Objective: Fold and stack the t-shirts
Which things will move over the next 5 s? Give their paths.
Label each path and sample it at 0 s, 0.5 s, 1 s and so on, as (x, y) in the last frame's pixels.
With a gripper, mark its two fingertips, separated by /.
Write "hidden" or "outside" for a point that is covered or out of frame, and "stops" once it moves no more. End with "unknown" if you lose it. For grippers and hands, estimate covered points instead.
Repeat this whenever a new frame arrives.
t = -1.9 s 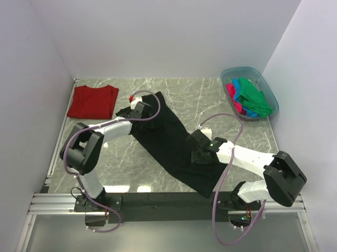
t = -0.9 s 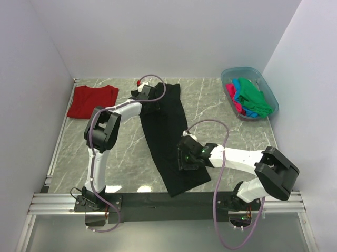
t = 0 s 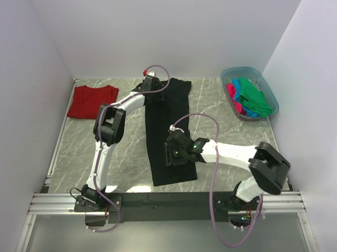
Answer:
black t-shirt: (168, 132) (168, 132) (168, 132) (168, 132) (168, 132) (168, 133) (168, 126) (167, 118) (167, 115) (167, 112) (167, 111)
robot's left gripper: (152, 100)/(162, 99) (144, 99)/(157, 97) (147, 158)/(160, 157) (148, 177)/(161, 175) (154, 182)/(157, 181) (154, 183)/(154, 183) (157, 166)/(157, 166) (152, 139)/(152, 139) (151, 127)/(151, 127) (150, 116)/(150, 116) (142, 114)/(153, 111)
robot's right gripper: (165, 164)/(171, 163) (176, 162)/(184, 161) (189, 173)/(198, 172) (189, 174)/(198, 174) (191, 174)/(196, 174) (195, 177)/(195, 177) (191, 164)/(191, 164) (189, 137)/(189, 137) (185, 124)/(185, 124) (185, 113)/(185, 113) (185, 111)/(191, 111)

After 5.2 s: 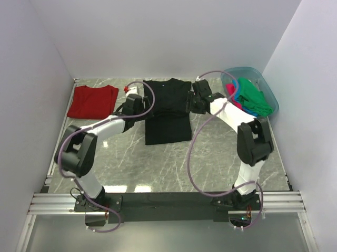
black t-shirt: (167, 111) (167, 111) (167, 111) (166, 113) (165, 121) (165, 135) (171, 148) (173, 148) (174, 143) (173, 140) (172, 135)
robot's left gripper: (139, 116)/(152, 112) (140, 137)/(153, 133) (142, 140)/(154, 136) (150, 139)/(150, 139) (147, 142)/(147, 142) (147, 159)/(147, 159) (151, 173)/(151, 173) (153, 163)/(153, 163) (155, 145)/(155, 145) (154, 133)/(154, 133) (155, 126)/(155, 126)
robot's right gripper: (187, 111)/(195, 112) (189, 135)/(197, 136) (186, 137)/(194, 138) (187, 140)/(187, 140) (188, 142)/(188, 142) (191, 157)/(191, 157) (198, 172)/(198, 172) (199, 161)/(199, 161) (198, 140)/(198, 140) (194, 125)/(194, 125) (191, 118)/(191, 118)

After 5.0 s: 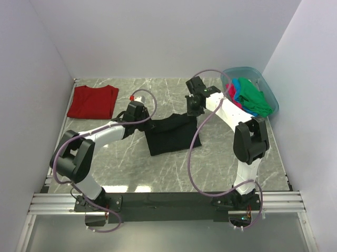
black t-shirt: (172, 134) (172, 134) (172, 134) (172, 134) (172, 133) (172, 133) (173, 132) (174, 131) (170, 128) (146, 112) (121, 101)
robot's left gripper: (155, 126)/(155, 126) (140, 118)/(154, 114) (137, 142)/(151, 138) (140, 143)/(153, 139) (142, 144)/(154, 140) (145, 144)/(157, 139) (150, 140)/(161, 135) (159, 137)/(168, 133) (160, 133)/(160, 132) (138, 112)/(138, 112) (108, 100)/(109, 100)
robot's right gripper: (191, 117)/(191, 117) (187, 111)/(196, 112) (177, 127)/(185, 126) (168, 119)/(176, 118) (175, 120)/(183, 120) (182, 136)/(190, 136) (181, 137)/(189, 137) (179, 137)/(187, 137) (177, 138)/(185, 137) (181, 116)/(190, 116) (181, 119)/(189, 119)

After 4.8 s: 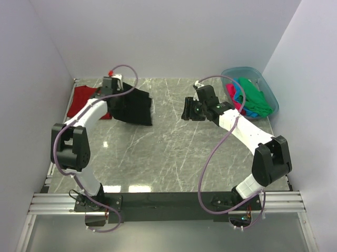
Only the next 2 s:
black t-shirt: (131, 106) (110, 97) (100, 99) (96, 101) (94, 102)
robot's left gripper: (121, 106)/(121, 106) (101, 94)/(101, 94) (87, 100)/(87, 100) (64, 101)/(81, 95) (87, 107)/(104, 99)

